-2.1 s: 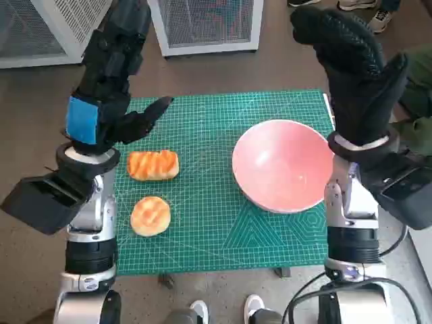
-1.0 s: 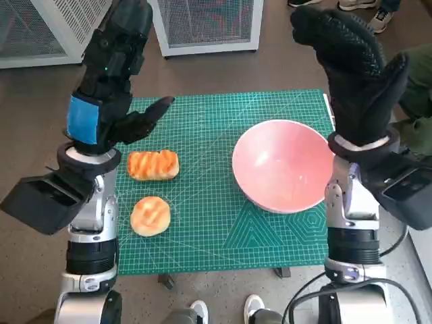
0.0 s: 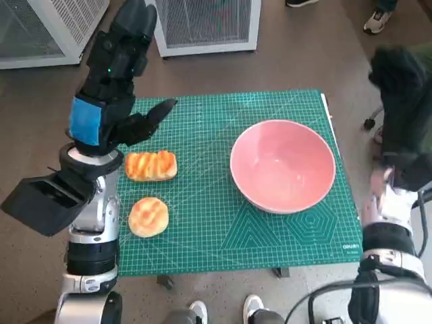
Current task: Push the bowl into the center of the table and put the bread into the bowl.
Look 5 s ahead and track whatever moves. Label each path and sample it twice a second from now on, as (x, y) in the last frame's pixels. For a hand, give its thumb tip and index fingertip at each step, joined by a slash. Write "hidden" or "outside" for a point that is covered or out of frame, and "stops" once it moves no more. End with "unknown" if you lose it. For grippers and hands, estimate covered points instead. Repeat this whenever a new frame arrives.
pink bowl: (284, 166) (284, 166) (284, 166) (284, 166) (277, 165) (266, 164) (253, 165) (241, 165) (230, 167) stops
left robot hand: (176, 100)/(153, 7) (173, 102)/(151, 7) (169, 103)/(146, 9) (165, 105)/(142, 14) (164, 106)/(141, 16) (163, 106)/(140, 18) (159, 107)/(134, 19) (155, 108)/(129, 21) (154, 109)/(126, 21) (151, 112)/(122, 23) (147, 111)/(119, 25)
right robot hand: (423, 86)/(375, 57) (422, 87)/(369, 82) (399, 107)/(355, 107) (377, 114)/(336, 115) (358, 118)/(319, 120) (340, 118)/(302, 121) (329, 113)/(289, 116) (317, 107)/(277, 110) (305, 104)/(265, 108) (310, 93)/(268, 97) (347, 72)/(280, 56)

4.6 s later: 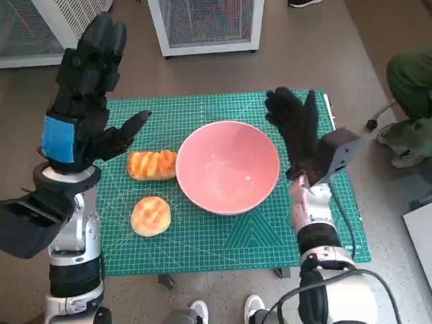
left robot hand: (150, 112)/(121, 24) (147, 110)/(119, 25) (138, 131)/(122, 45) (127, 159)/(127, 70) (137, 172)/(153, 95) (143, 179)/(153, 113) (143, 182)/(155, 126) (146, 184)/(157, 133) (151, 183)/(159, 136) (155, 180)/(161, 139) (152, 177)/(160, 141)
right robot hand: (312, 90)/(269, 94) (356, 67)/(283, 46) (377, 66)/(286, 33) (391, 74)/(285, 32) (380, 78)/(279, 42) (379, 78)/(278, 43) (383, 78)/(279, 43) (388, 78)/(282, 43) (392, 80)/(285, 43) (396, 82)/(287, 44) (401, 84)/(289, 44)

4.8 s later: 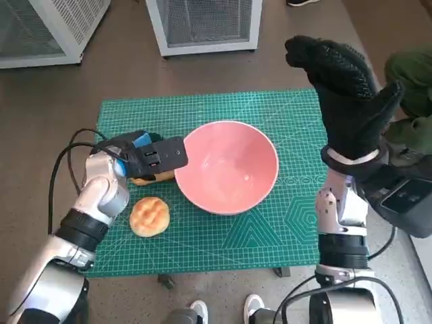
long ridged bread: (152, 168) (148, 166) (144, 164) (139, 158) (132, 137) (143, 118) (181, 127) (221, 142) (227, 150) (227, 151) (221, 159)
left robot hand: (155, 178)/(162, 142) (149, 176)/(156, 139) (144, 174)/(151, 136) (137, 169)/(144, 130) (127, 152)/(138, 112) (134, 134)/(154, 97) (172, 144)/(197, 105) (207, 157)/(236, 123) (213, 163)/(242, 132) (211, 163)/(242, 133) (211, 175)/(239, 120)
right robot hand: (400, 83)/(288, 44) (402, 84)/(289, 44) (404, 86)/(290, 44) (406, 87)/(290, 45) (402, 87)/(287, 46) (403, 87)/(287, 46) (406, 88)/(289, 45) (405, 89)/(289, 47) (411, 88)/(294, 46) stops

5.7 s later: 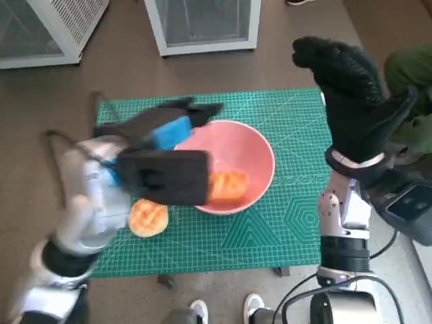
long ridged bread: (221, 186) (223, 180) (225, 167) (223, 172) stops
round bread bun: (150, 216) (150, 216) (150, 216) (150, 216) (150, 216) (150, 216) (150, 216) (150, 216) (149, 217) (144, 215) (139, 213)
left robot hand: (190, 181)/(223, 106) (146, 196)/(182, 108) (135, 224)/(166, 134) (132, 241)/(164, 158) (135, 246)/(168, 172) (140, 244)/(168, 174) (144, 240)/(167, 181) (149, 236)/(166, 190) (149, 231)/(166, 200) (143, 229)/(161, 197) (138, 226)/(157, 194)
right robot hand: (414, 88)/(296, 45) (408, 87)/(291, 46) (404, 85)/(288, 43) (403, 86)/(286, 45) (406, 84)/(288, 45) (408, 84)/(289, 44) (411, 83)/(290, 42) (414, 82)/(292, 40) (418, 83)/(294, 39) stops

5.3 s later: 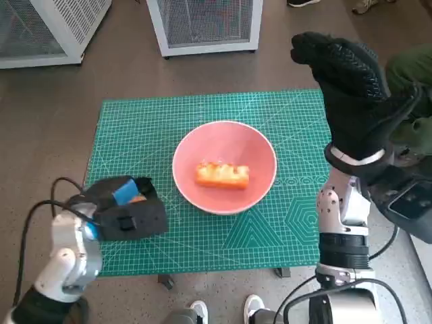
long ridged bread: (222, 174) (222, 174) (222, 174) (222, 174) (222, 174) (222, 174) (222, 174) (221, 187) stops
round bread bun: (136, 211) (128, 183) (143, 155) (176, 140) (213, 136) (225, 136) (222, 140) (221, 159) stops
left robot hand: (135, 225)/(154, 192) (124, 198)/(148, 164) (135, 173)/(165, 137) (167, 160)/(200, 125) (203, 152)/(237, 123) (217, 151)/(252, 122) (215, 155)/(252, 123) (217, 160)/(248, 107) (205, 143)/(242, 94) (194, 113)/(182, 18) (182, 106)/(155, 2)
right robot hand: (419, 84)/(294, 40) (418, 86)/(294, 41) (417, 87)/(294, 42) (420, 89)/(296, 43) (426, 92)/(299, 44) (427, 94)/(301, 46) (425, 97)/(303, 48) (424, 96)/(302, 48) (421, 95)/(300, 47) (418, 84)/(296, 38) (413, 73)/(293, 29)

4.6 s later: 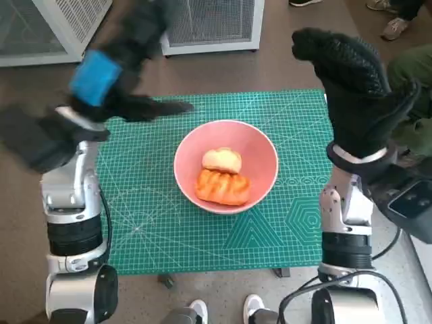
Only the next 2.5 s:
left robot hand: (192, 107)/(170, 3) (180, 105)/(151, 2) (167, 104)/(132, 1) (159, 104)/(119, 0) (166, 108)/(131, 0) (172, 111)/(141, 0)
right robot hand: (417, 82)/(296, 36) (412, 70)/(293, 27) (407, 59)/(289, 17) (402, 50)/(287, 9) (399, 50)/(287, 9) (396, 49)/(288, 8)

